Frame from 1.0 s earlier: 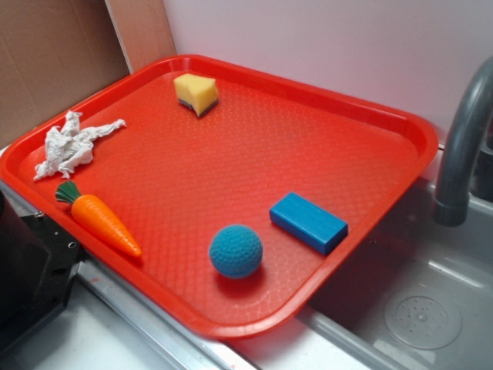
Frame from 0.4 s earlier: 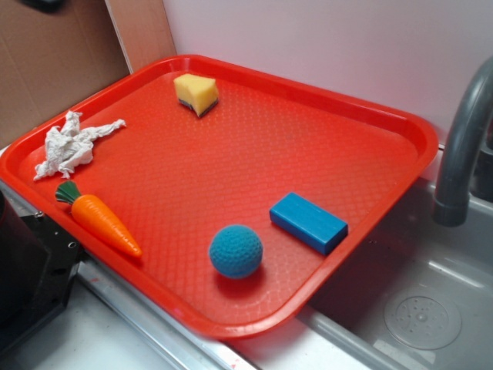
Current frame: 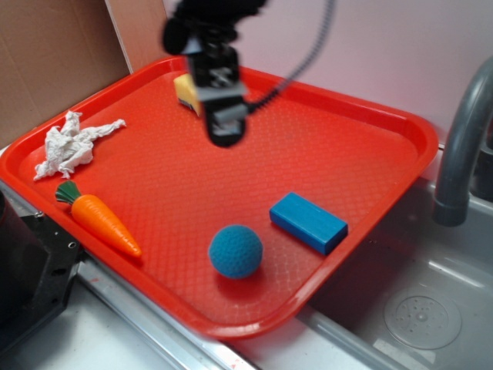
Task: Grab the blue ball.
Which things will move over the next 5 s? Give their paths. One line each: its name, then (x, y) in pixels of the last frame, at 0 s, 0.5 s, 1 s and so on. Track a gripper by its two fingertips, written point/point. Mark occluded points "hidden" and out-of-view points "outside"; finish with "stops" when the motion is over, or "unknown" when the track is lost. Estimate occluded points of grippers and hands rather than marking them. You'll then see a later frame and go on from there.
blue ball: (236, 251) (236, 251) (236, 251) (236, 251) (236, 251) (238, 251) (240, 250) (238, 248) (233, 246) (142, 142) (81, 72)
robot's right gripper: (216, 90)/(228, 127) (229, 104)/(182, 165) (191, 110)/(128, 168) (194, 110)/(131, 169) (255, 203)/(209, 254) (228, 225)/(202, 285) (240, 244)/(215, 306) (236, 234)/(217, 285) (227, 245)/(214, 277) (113, 128)/(104, 149) (79, 88)/(78, 103)

